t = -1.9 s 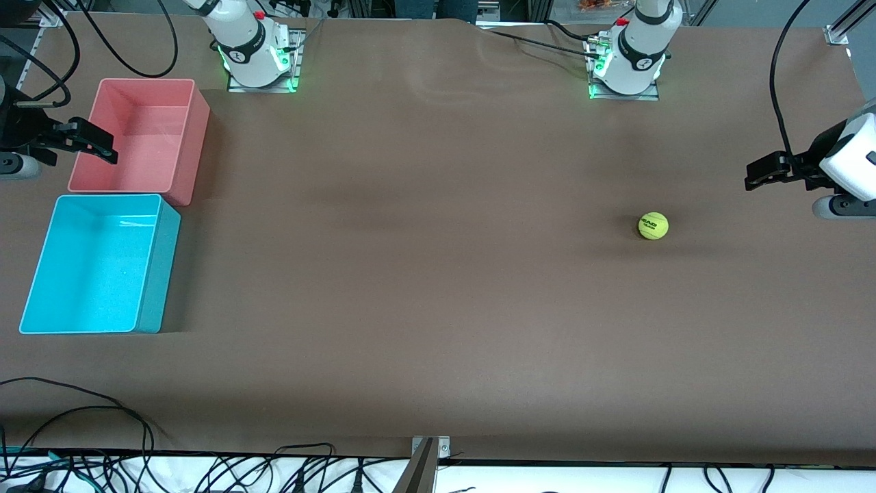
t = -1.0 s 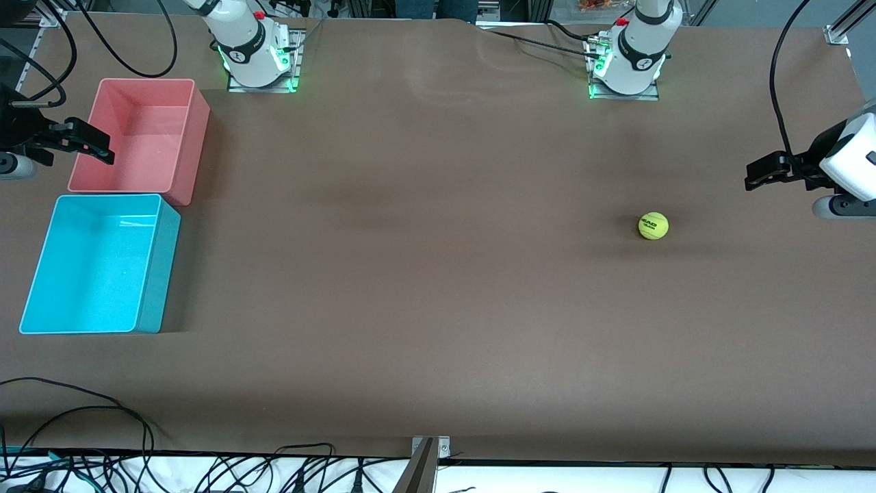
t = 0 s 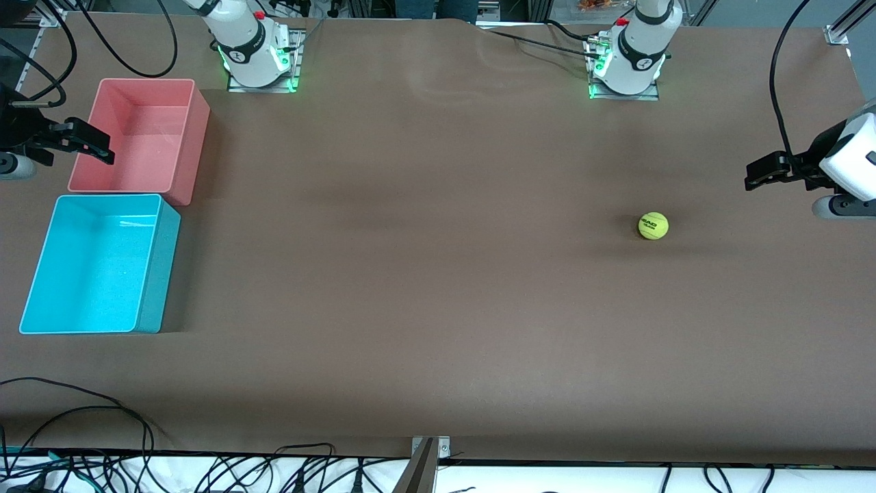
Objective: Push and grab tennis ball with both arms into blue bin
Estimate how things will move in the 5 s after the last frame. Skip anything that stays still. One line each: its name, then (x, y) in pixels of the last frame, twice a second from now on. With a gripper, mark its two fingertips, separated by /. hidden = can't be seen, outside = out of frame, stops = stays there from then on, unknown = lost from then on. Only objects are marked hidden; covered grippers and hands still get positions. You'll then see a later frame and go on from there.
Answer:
robot's left gripper: (749, 184)/(805, 184) (749, 184)/(805, 184) (749, 184)/(805, 184) (749, 184)/(805, 184) (749, 184)/(805, 184) (749, 184)/(805, 184) (749, 184)/(805, 184) (749, 184)/(805, 184) (749, 184)/(805, 184) (749, 184)/(802, 184) (768, 187)/(777, 187)

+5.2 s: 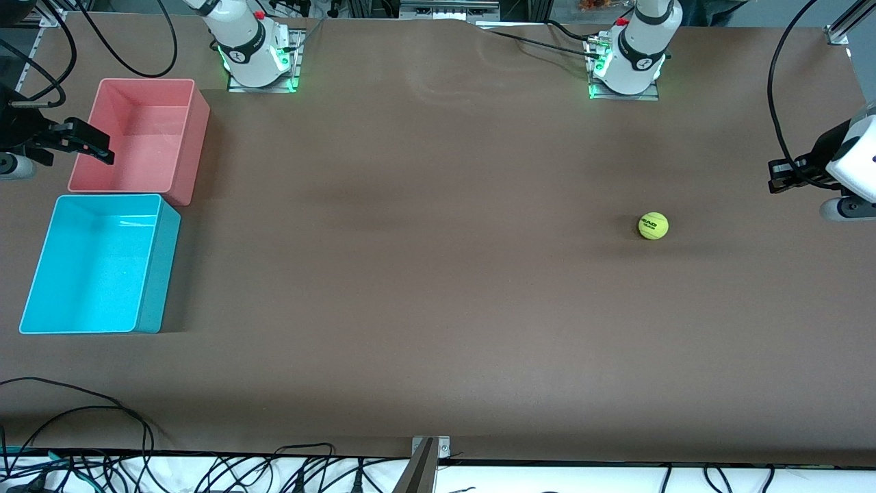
yellow tennis ball: (653, 226) (653, 226) (653, 226) (653, 226) (653, 226) (653, 226) (653, 226) (653, 226) (645, 226) (618, 222) (580, 215)
robot's left gripper: (773, 187)/(773, 187) (797, 186)/(797, 186) (817, 197)/(817, 196) (757, 217)/(757, 216) (714, 223)/(714, 223) (682, 227)/(681, 226) (713, 220)/(713, 220) (747, 214)/(747, 214) (676, 221)/(676, 220) (649, 220)/(649, 220) (652, 220)/(652, 219)

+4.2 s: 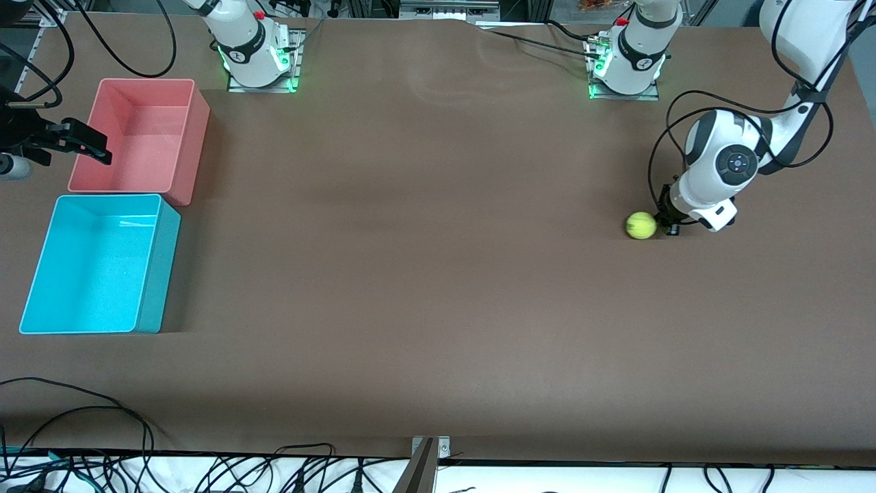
yellow tennis ball: (641, 226) (602, 219) (564, 212) (530, 204) (489, 210) (453, 209) (429, 209) stops
robot's left gripper: (656, 220)/(656, 220) (651, 220)/(651, 220) (645, 219)/(645, 219) (550, 194)/(550, 194) (526, 192)/(526, 191) (575, 213)/(575, 212) (674, 253)/(674, 253) (764, 242)/(765, 241) (784, 217)/(803, 214) (775, 218)/(827, 210) (776, 220)/(830, 212)
robot's right gripper: (56, 162)/(110, 161) (56, 162)/(110, 161) (56, 162)/(110, 161) (56, 162)/(110, 161) (56, 162)/(111, 161) (57, 162)/(111, 161) (130, 166)/(178, 159) (245, 192)/(288, 187) (337, 207)/(376, 207) (387, 204)/(425, 204) (404, 209)/(439, 209)

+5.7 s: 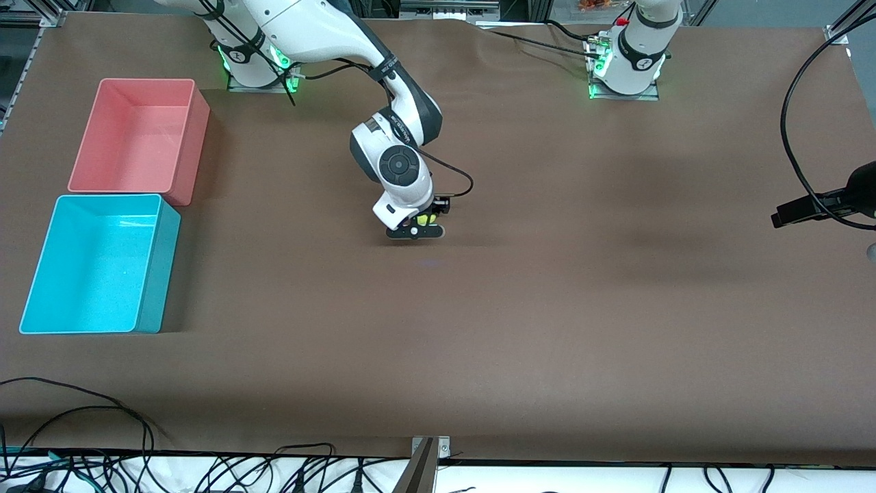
yellow tennis ball: (424, 215) (401, 207) (285, 194) (169, 180) (78, 174) (91, 192) (120, 207) (129, 213) (137, 219) stops
robot's left gripper: (776, 220)/(830, 212) (773, 220)/(827, 212) (776, 221)/(830, 212) (770, 210)/(825, 203) (739, 183)/(792, 180) (744, 183)/(797, 179) (741, 186)/(794, 182) (740, 188)/(793, 184) (744, 188)/(797, 184) (750, 188)/(803, 184) (762, 189)/(815, 183)
robot's right gripper: (412, 213)/(435, 213) (382, 204)/(409, 202) (288, 187)/(319, 184) (143, 181)/(175, 176) (62, 174)/(92, 168) (82, 197)/(110, 192) (116, 211)/(142, 207) (127, 217)/(149, 212) (127, 220)/(154, 213) (116, 228)/(149, 219) (87, 217)/(121, 208)

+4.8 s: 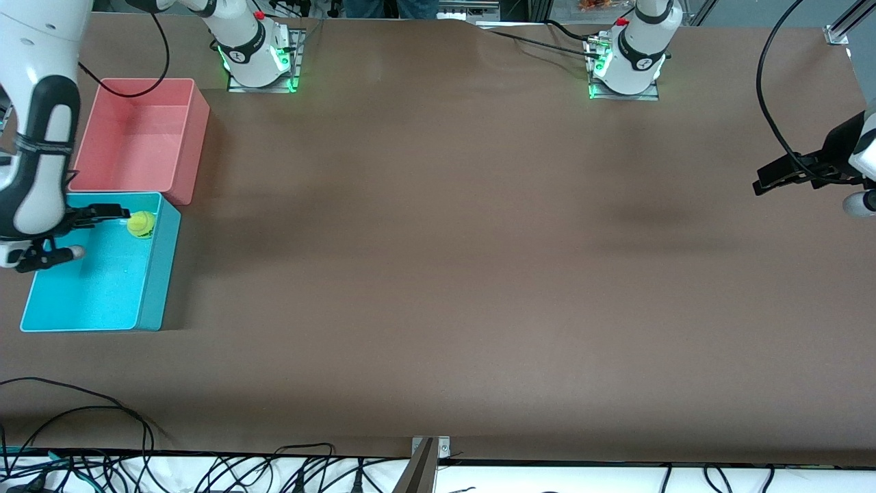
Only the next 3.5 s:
robot's right gripper: (97, 222)/(130, 213) (79, 207)/(117, 200) (77, 193)/(128, 186) (101, 166)/(156, 161) (110, 167)/(164, 167) (80, 161)/(133, 164) (55, 131)/(108, 138) (47, 149)/(101, 156)

